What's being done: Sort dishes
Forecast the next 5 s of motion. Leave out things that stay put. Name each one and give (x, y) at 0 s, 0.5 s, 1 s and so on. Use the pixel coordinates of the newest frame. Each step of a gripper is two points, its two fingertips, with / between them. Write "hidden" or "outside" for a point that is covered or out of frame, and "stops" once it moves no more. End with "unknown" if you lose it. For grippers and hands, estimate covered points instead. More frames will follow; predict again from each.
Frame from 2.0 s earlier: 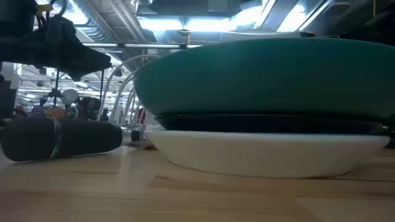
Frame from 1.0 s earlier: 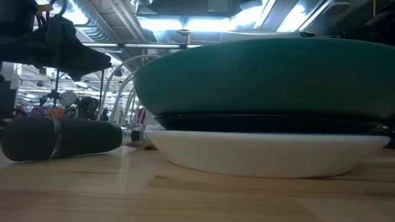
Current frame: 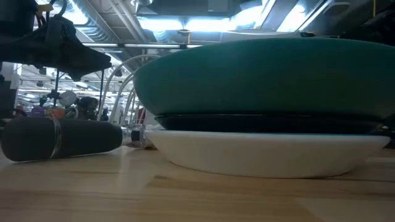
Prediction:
green plate: (269, 81) (269, 81) (269, 81) (269, 81) (269, 76) (267, 88) (238, 93) (205, 59) (197, 36) (195, 31) (179, 24)
robot's left gripper: (110, 65)/(109, 60) (110, 65)/(109, 60) (111, 48)/(109, 41) (111, 54)/(110, 48) (111, 62)/(110, 57) stops
robot's right gripper: (327, 72)/(322, 70) (321, 27)/(316, 33) (304, 36)/(299, 41) (286, 65)/(284, 74) (277, 107)/(279, 113) (270, 116)/(272, 118) (245, 84)/(245, 84) (231, 39)/(231, 39) outside outside outside

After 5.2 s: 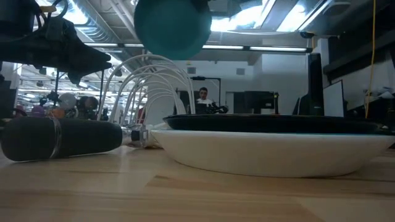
green plate: (173, 22) (171, 56) (170, 90) (171, 101) stops
robot's left gripper: (110, 65)/(109, 59) (110, 65)/(109, 59) (110, 65)/(109, 59) (110, 65)/(109, 59) (110, 65)/(109, 59) (110, 65)/(109, 59) (110, 64)/(108, 58) (105, 54)/(99, 45) (97, 45)/(87, 37) (88, 21)/(74, 14) (110, 22)/(95, 21)
robot's right gripper: outside (182, 22)/(182, 22) (173, 57)/(173, 57) (171, 60)/(172, 57) (172, 47)/(175, 40) (186, 5)/outside outside/(221, 2) (260, 73)/(251, 78) (248, 105)/(244, 109) (243, 101)/(240, 107) (244, 101)/(240, 107)

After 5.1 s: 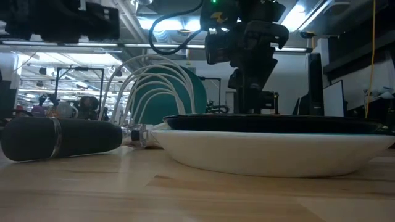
red and black floral plate: (274, 126) (274, 126) (274, 126) (274, 126) (275, 126) (273, 126) (271, 126) (267, 123) (263, 121) (259, 119) (253, 121)
robot's left gripper: (112, 31)/(97, 31) (144, 59)/(127, 66) (167, 99)/(149, 112) (180, 110)/(163, 124) (174, 118)/(164, 126) (167, 124)/(166, 125) (168, 123)/(168, 124) (170, 111)/(170, 111) (169, 110)/(169, 110) (160, 107)/(160, 107) (150, 110)/(150, 110)
robot's right gripper: (244, 101)/(240, 107) (243, 102)/(240, 108) (265, 93)/(263, 104) (258, 96)/(256, 106) (233, 90)/(234, 101) (225, 85)/(226, 97) (227, 62)/(223, 81) (230, 65)/(224, 81) (268, 102)/(266, 104) (247, 105)/(246, 106) (222, 102)/(222, 106)

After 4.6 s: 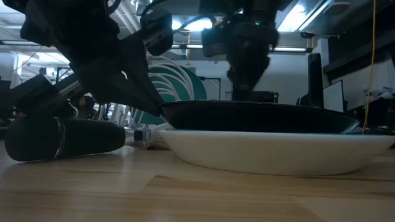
red and black floral plate: (259, 119) (251, 121) (244, 123) (240, 124) (239, 125) (238, 125) (237, 125) (234, 125) (230, 125) (228, 115) (226, 102)
blue patterned plate: (276, 142) (276, 142) (272, 142) (267, 142) (264, 142) (262, 142) (260, 142) (254, 142) (249, 142) (246, 142) (244, 142)
white plate: (278, 152) (278, 152) (273, 152) (268, 152) (265, 152) (263, 152) (261, 152) (255, 152) (249, 152) (246, 152) (244, 152)
robot's left gripper: (158, 107)/(158, 107) (151, 111)/(151, 111) (145, 112)/(145, 112) (140, 115)/(140, 115) (139, 116)/(139, 116) (139, 117)/(139, 117) (139, 117)/(139, 117) (139, 117)/(139, 117) (139, 114)/(139, 115) (144, 117)/(144, 117) (146, 116)/(146, 116)
robot's right gripper: (231, 101)/(230, 104) (224, 99)/(223, 105) (283, 97)/(278, 106) (339, 75)/(327, 85) (308, 59)/(305, 66) (292, 96)/(294, 107) (288, 93)/(294, 106) (284, 110)/(292, 122) (271, 116)/(281, 132) (253, 91)/(262, 113) (245, 89)/(251, 103)

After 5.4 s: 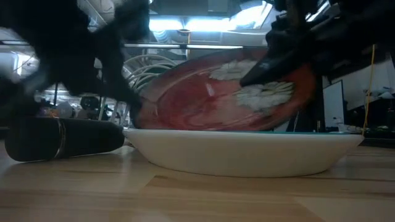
red and black floral plate: (224, 91) (197, 68) (187, 26) (178, 13) (169, 43) (162, 75) (160, 98) (159, 101) (158, 102) stops
robot's left gripper: (143, 98)/(143, 98) outside outside (77, 4)/(77, 4) stops
robot's right gripper: (235, 80)/(237, 86) (214, 47)/(216, 53) outside outside (183, 29)/(184, 29) (174, 69)/(174, 70) (172, 79)/(173, 79) (173, 80)/(174, 80) (172, 80)/(174, 80) (174, 68)/(175, 69) (174, 47)/(175, 49)

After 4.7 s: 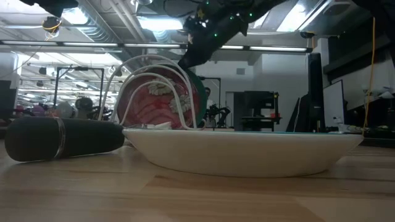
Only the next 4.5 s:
blue patterned plate: (243, 142) (243, 142) (243, 142) (243, 142) (243, 142) (241, 141) (228, 135) (216, 129) (212, 128) (211, 131)
robot's left gripper: (77, 4)/(77, 4) (77, 5)/(77, 5) (90, 1)/(90, 1) (107, 13)/(107, 13) (128, 53)/(128, 53) (147, 73)/(147, 73) (156, 79)/(156, 79) (159, 79)/(159, 79) (158, 77)/(157, 78) (148, 97)/(148, 85)
robot's right gripper: (175, 62)/(176, 63) (176, 30)/(176, 33) (199, 6)/(196, 13) (262, 45)/(256, 49) (349, 99)/(328, 99) (340, 118)/(321, 116) (333, 140)/(312, 135) (311, 137)/(294, 131) (304, 135)/(288, 129) (304, 135)/(288, 129)

